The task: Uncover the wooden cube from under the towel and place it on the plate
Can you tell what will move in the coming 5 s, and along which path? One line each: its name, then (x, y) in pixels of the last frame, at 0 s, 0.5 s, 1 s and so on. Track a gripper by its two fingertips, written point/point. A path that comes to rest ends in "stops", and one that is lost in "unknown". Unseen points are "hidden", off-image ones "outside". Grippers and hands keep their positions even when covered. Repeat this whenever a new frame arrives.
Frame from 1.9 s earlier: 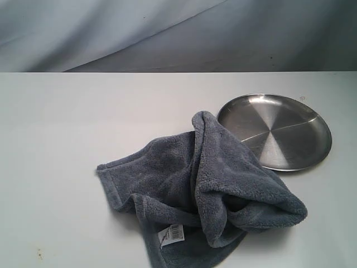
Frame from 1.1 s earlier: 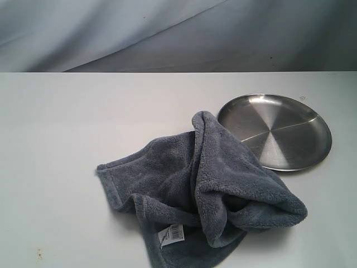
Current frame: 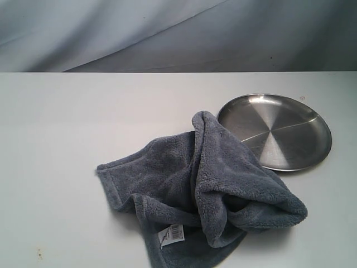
robot's right gripper: outside outside outside (327, 203)/(327, 203) (247, 165)/(247, 165) (229, 174)/(229, 174) (281, 130)/(281, 130) (219, 103)/(219, 103) (142, 144)/(142, 144) (161, 198)/(161, 198) (257, 171)/(257, 171)

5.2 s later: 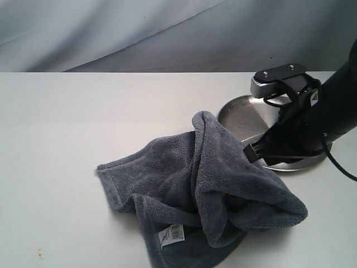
robot's right gripper: (267, 160)/(267, 160) (254, 116)/(254, 116) (189, 118)/(189, 118) (149, 180)/(149, 180) (204, 223)/(204, 223) (280, 158)/(280, 158) (260, 118)/(260, 118) (201, 120)/(201, 120) (184, 172)/(184, 172) (220, 158)/(220, 158) (246, 164)/(246, 164)

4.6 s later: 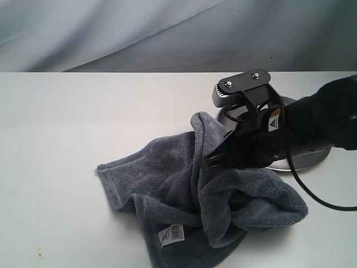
grey-blue towel: (202, 191) (202, 191) (202, 191) (202, 191) (201, 187) (197, 173) (191, 163) (189, 175) (187, 175) (187, 175) (183, 171)
robot's right gripper: (220, 155)/(220, 155) (245, 164)/(245, 164) (230, 172)/(262, 157) (216, 179)/(240, 168) (228, 171)/(230, 171) (216, 73)/(217, 73) (177, 72)/(178, 72) (159, 96)/(187, 82) (207, 130)/(242, 111) (200, 157)/(235, 140) (215, 160)/(222, 158)

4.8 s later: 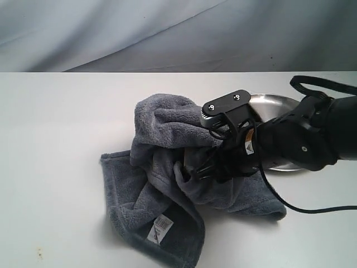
grey-blue towel: (186, 176) (177, 161) (169, 146) (161, 135) (158, 144) (156, 156) (153, 168) stops
robot's right gripper: (205, 169)/(228, 158) (217, 109)/(219, 109) (180, 49)/(182, 48) (166, 2)/(168, 1) (159, 69)/(160, 68) (146, 87)/(175, 73) (129, 64)/(165, 47) (148, 107)/(183, 90) (168, 143)/(203, 128) (182, 133)/(219, 133) (177, 137)/(213, 140)

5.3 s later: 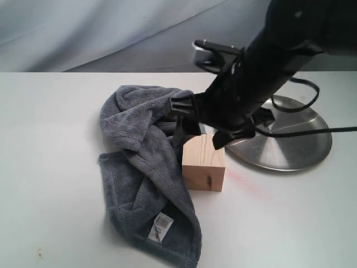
wooden cube: (204, 162) (204, 162) (204, 162) (204, 162) (204, 162) (206, 162) (209, 162) (209, 162) (209, 158) (227, 144) (257, 126)
robot's right gripper: (176, 140)/(212, 142) (171, 127)/(207, 128) (184, 128)/(236, 129) (175, 144)/(224, 144) (177, 152)/(225, 150) (185, 158)/(231, 154) (188, 161)/(230, 152) (187, 160)/(225, 150) (186, 159)/(224, 150) (196, 140)/(235, 131) (246, 119)/(287, 114)

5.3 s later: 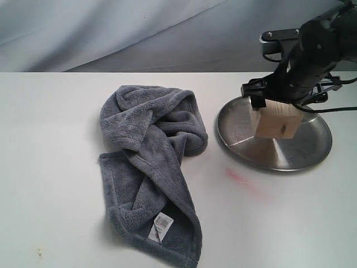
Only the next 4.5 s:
wooden cube: (276, 114) (273, 126) (272, 127) (270, 126) stops
robot's right gripper: (255, 106)/(295, 103) (253, 119)/(290, 116) (253, 120)/(290, 118) (252, 119)/(289, 117) (248, 116)/(289, 113) (253, 67)/(297, 60) (308, 27)/(325, 24) outside outside outside

